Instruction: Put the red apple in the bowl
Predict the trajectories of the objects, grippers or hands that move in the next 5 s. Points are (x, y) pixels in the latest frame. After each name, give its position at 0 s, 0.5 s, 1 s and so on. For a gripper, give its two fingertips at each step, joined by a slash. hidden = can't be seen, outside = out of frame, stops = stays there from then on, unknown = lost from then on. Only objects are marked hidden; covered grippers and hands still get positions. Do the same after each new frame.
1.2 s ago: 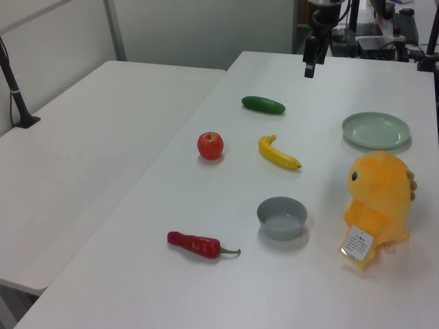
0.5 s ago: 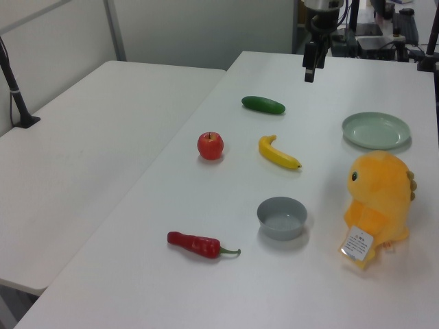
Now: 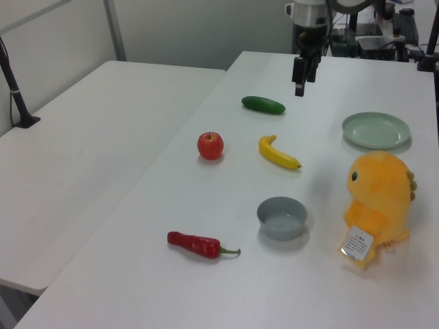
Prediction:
red apple: (211, 146) (211, 146) (211, 146) (211, 146) (211, 145) (211, 140) (208, 124) (240, 140) (279, 177) (286, 196) (287, 206)
gripper: (312, 82)/(301, 95) (271, 104)/(251, 112) (242, 101)/(222, 111) (230, 124)/(212, 137) (222, 132)/(205, 146) (219, 135)/(207, 146) (215, 116)/(202, 127) (244, 128)/(234, 142) (281, 164)/(277, 182) (287, 186)/(285, 205) (287, 181)/(285, 206)

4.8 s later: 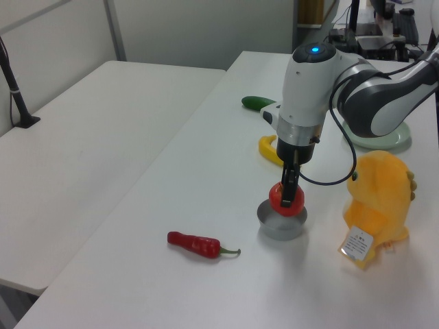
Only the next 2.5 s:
red apple: (287, 199) (288, 214) stops
gripper: (287, 186)/(285, 206) (287, 178)/(284, 203) (302, 122)/(293, 145) (313, 79)/(297, 91) (315, 81)/(300, 91) (315, 84)/(302, 95)

